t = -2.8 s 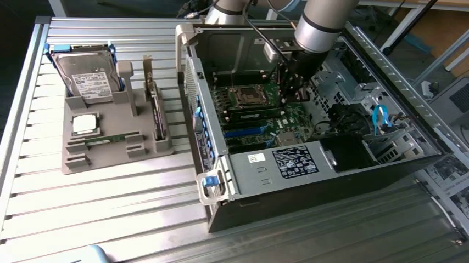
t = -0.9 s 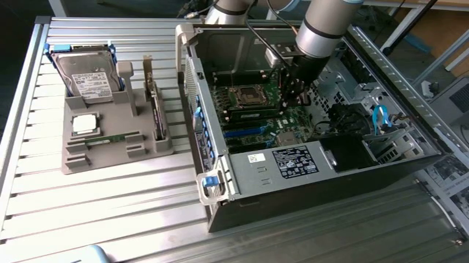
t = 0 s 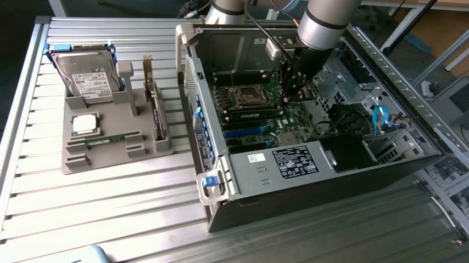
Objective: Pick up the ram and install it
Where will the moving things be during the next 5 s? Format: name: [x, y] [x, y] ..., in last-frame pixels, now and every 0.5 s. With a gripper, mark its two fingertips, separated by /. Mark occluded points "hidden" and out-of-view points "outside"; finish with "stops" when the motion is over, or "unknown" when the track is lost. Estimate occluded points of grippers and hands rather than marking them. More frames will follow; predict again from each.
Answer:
black robot gripper: [284, 107]/[283, 106] [269, 108]/[269, 107] [260, 110]/[259, 108] [251, 110]/[251, 109] [246, 112]/[246, 110] [242, 113]/[241, 112] [239, 115]/[238, 114] [238, 117]/[237, 115] [237, 118]/[237, 116] [239, 115]/[239, 114] [242, 113]/[241, 112]

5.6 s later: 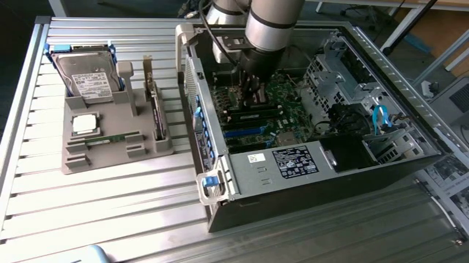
black robot gripper: [244, 110]/[243, 109] [250, 109]/[250, 107] [256, 107]/[255, 106] [260, 104]/[259, 103] [264, 100]/[264, 99] [269, 95]/[268, 94] [273, 89]/[272, 87] [276, 81]/[275, 79] [279, 74]/[278, 73] [284, 71]/[283, 70] [291, 71]/[290, 69]

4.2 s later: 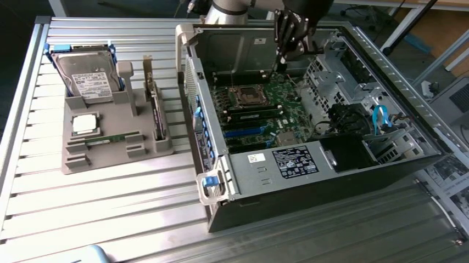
black robot gripper: [280, 72]/[279, 70] [287, 71]/[286, 70] [294, 71]/[293, 69] [301, 70]/[300, 69] [306, 70]/[304, 69] stops

